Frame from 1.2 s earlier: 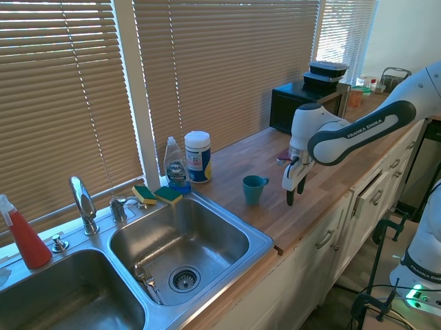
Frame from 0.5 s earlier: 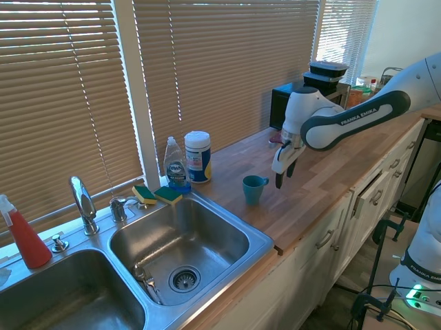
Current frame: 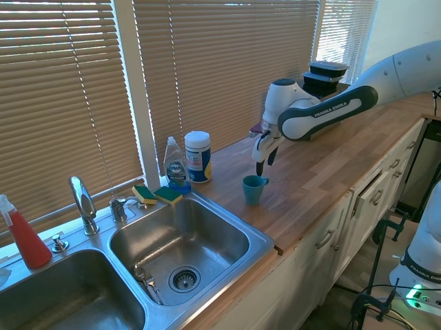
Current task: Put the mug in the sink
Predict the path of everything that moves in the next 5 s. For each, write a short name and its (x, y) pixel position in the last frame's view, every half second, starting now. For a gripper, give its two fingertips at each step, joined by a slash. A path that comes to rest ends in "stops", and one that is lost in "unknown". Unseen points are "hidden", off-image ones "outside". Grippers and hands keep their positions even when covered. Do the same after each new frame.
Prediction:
teal mug: (254, 190) (254, 190) (254, 190) (253, 190) (251, 191) (250, 192) (229, 205) (197, 228) (179, 247) (176, 256) (176, 257)
robot gripper: (259, 176)/(269, 165) (253, 186)/(264, 174) (248, 194)/(261, 182) (249, 195)/(257, 186) (249, 195)/(253, 190) (249, 196)/(252, 192) (227, 210)/(230, 206) (196, 233)/(199, 229) (177, 252)/(181, 248) (173, 262)/(178, 257) (171, 262)/(183, 251)

